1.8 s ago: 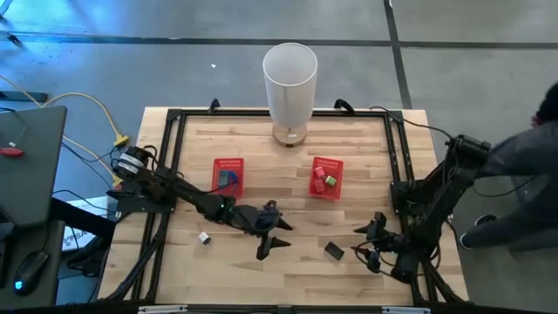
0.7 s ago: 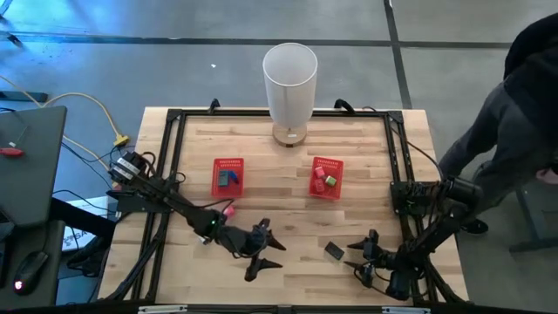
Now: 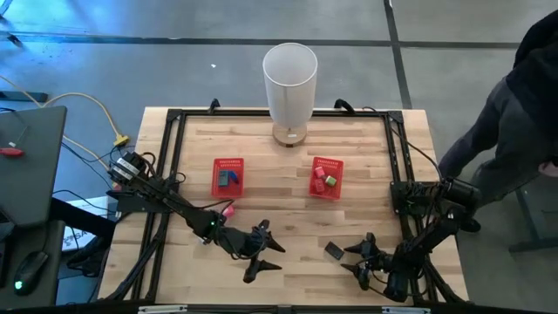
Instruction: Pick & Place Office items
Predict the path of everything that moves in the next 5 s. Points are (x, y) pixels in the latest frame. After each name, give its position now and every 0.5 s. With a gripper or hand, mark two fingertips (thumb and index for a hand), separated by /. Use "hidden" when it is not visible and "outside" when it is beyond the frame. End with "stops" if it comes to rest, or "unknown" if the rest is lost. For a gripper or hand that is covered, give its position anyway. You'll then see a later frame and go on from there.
black rectangular box: (334, 250) (334, 250) (333, 251) (333, 251) (332, 251) (333, 251) (323, 257) (312, 247) (308, 240) (305, 235) (303, 233)
human hand: (542, 166)/(539, 170) (536, 161)/(532, 166) (527, 136)/(523, 141) (519, 110)/(514, 115) (509, 97)/(504, 102) (496, 101)/(492, 106) (496, 101)/(491, 107) (531, 89)/(527, 94) (544, 81)/(541, 86) (549, 75)/(547, 80) (552, 71)/(551, 76)
robot's left gripper: (286, 253)/(282, 269) (286, 253)/(282, 269) (286, 252)/(283, 268) (286, 252)/(283, 268) (285, 252)/(282, 268) (286, 251)/(281, 268) (289, 248)/(282, 262) (293, 238)/(291, 253) (295, 232)/(294, 247) (296, 225)/(296, 240) (297, 225)/(296, 241)
robot's right gripper: (342, 265)/(344, 252) (340, 265)/(343, 251) (337, 262)/(340, 248) (329, 254)/(333, 240) (328, 252)/(331, 240) (328, 252)/(330, 245) (318, 264)/(318, 256) (307, 252)/(307, 244) (301, 242)/(302, 233) (299, 236)/(300, 228) (297, 237)/(298, 228)

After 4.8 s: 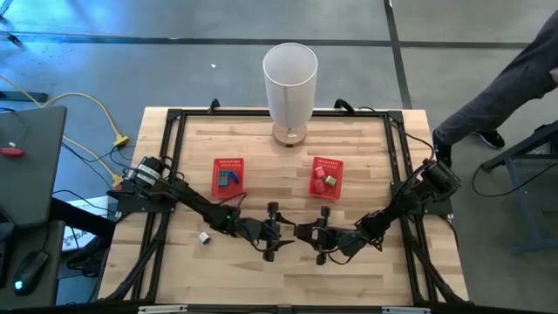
black rectangular box: (303, 232) (303, 233) (303, 235) (303, 236) (303, 238) (297, 235) (264, 212) (230, 189) hidden hidden hidden
human hand: (552, 71)/(551, 76) (552, 71)/(551, 76) (552, 71)/(551, 76) (552, 71)/(551, 76) (548, 74)/(547, 79) (527, 88)/(523, 93) (518, 92)/(514, 97) (509, 96)/(505, 101) outside outside outside
robot's left gripper: (296, 226)/(295, 242) (298, 224)/(297, 240) (298, 228)/(297, 244) (298, 230)/(297, 242) (297, 233)/(296, 242) (291, 232)/(292, 241) (255, 205)/(259, 212) (219, 187)/(226, 192) (211, 183)/(219, 186) (213, 180)/(220, 184) (216, 178)/(224, 182)
robot's right gripper: (298, 236)/(299, 227) (297, 237)/(298, 229) (297, 237)/(298, 229) (297, 239)/(298, 230) (297, 244)/(299, 227) (306, 253)/(308, 228) (309, 255)/(312, 230) (307, 251)/(309, 227) stops

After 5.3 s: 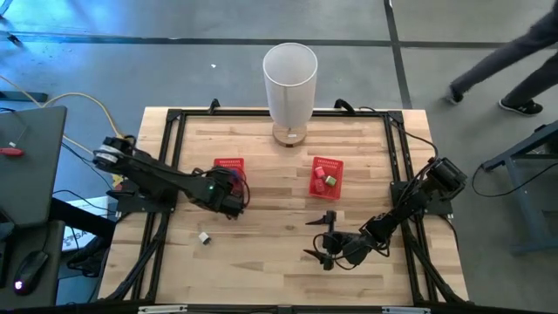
robot's left gripper: (219, 176)/(226, 180) (219, 175)/(228, 180) (220, 176)/(229, 182) (222, 199)/(229, 206) (219, 211)/(227, 219) (224, 214)/(231, 222) (224, 212)/(233, 222) (223, 214)/(233, 224) (221, 214)/(231, 223) (225, 203)/(235, 213) (231, 204)/(242, 213)

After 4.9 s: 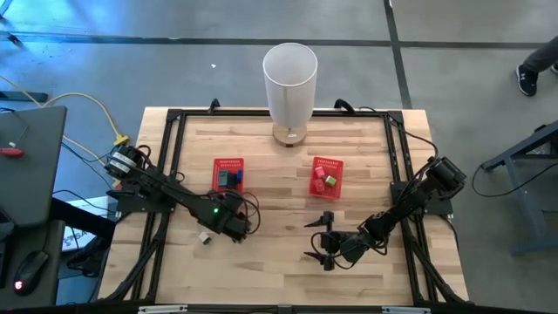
small pink sharpener: hidden hidden hidden hidden (268, 237) (269, 234) (272, 230) (275, 223) (277, 219) (280, 216) (281, 214)
human hand: outside outside outside outside outside outside (531, 91)/(530, 98) (523, 122)/(521, 128) (522, 131)/(523, 137) (533, 120)/(538, 126) outside
robot's left gripper: (230, 203)/(240, 212) (233, 209)/(243, 218) (234, 210)/(243, 219) (236, 211)/(243, 218) (263, 230)/(267, 240) (270, 230)/(272, 241) (272, 226)/(274, 237) (277, 217)/(278, 228) (279, 216)/(279, 226) (280, 212)/(280, 222) (283, 208)/(283, 218)
robot's right gripper: (304, 251)/(305, 227) (305, 252)/(305, 228) (304, 252)/(304, 228) (304, 252)/(304, 228) (303, 254)/(304, 230) (296, 250)/(300, 233) (285, 236)/(288, 224) (277, 225)/(283, 214) (276, 219)/(283, 209) stops

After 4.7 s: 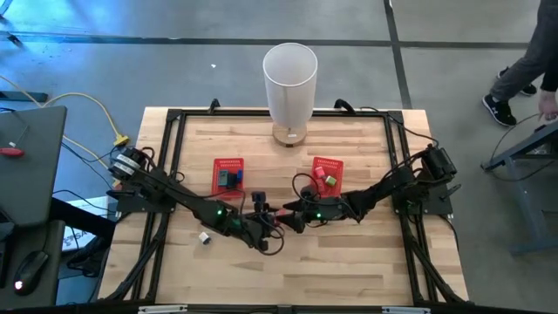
small pink sharpener: (281, 215) (282, 213) (283, 211) (283, 210) (283, 209) (283, 210) (283, 211) (293, 202) (310, 187) hidden hidden
robot's left gripper: (281, 211)/(281, 221) (283, 207)/(284, 218) (283, 206)/(283, 216) (283, 205)/(285, 215) (283, 205)/(284, 215) (283, 206)/(284, 216) (284, 208)/(285, 223) (285, 215)/(287, 236) (283, 234)/(282, 256) (283, 230)/(283, 251) (279, 229)/(280, 251)
robot's right gripper: (276, 217)/(283, 207) (277, 214)/(283, 206) (279, 212)/(282, 208) (279, 215)/(283, 209) (279, 215)/(282, 210) (279, 215)/(282, 211) (280, 216)/(282, 211) (282, 218)/(283, 212) (309, 197)/(312, 190) (320, 175)/(324, 168) (321, 168)/(326, 163)

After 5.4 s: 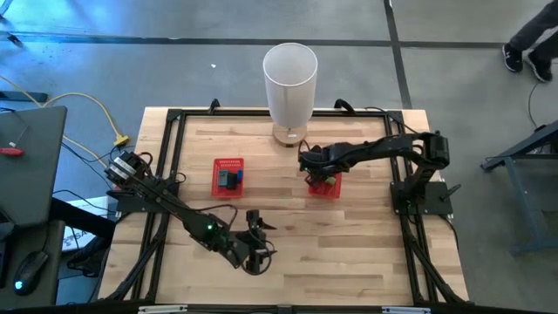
robot's left gripper: (277, 230)/(277, 251) (276, 230)/(277, 250) (276, 229)/(277, 250) (276, 231)/(276, 252) (275, 234)/(275, 255) (263, 240)/(259, 260) (226, 239)/(224, 260) (212, 248)/(213, 269) (210, 244)/(203, 264) (201, 222)/(196, 240) (206, 224)/(200, 241)
robot's right gripper: (321, 172)/(327, 166) (320, 172)/(327, 165) (321, 170)/(327, 163) (318, 174)/(327, 165) (314, 172)/(326, 162) (323, 213)/(332, 199) (322, 233)/(331, 217) (303, 264)/(309, 246) (296, 274)/(301, 255) stops

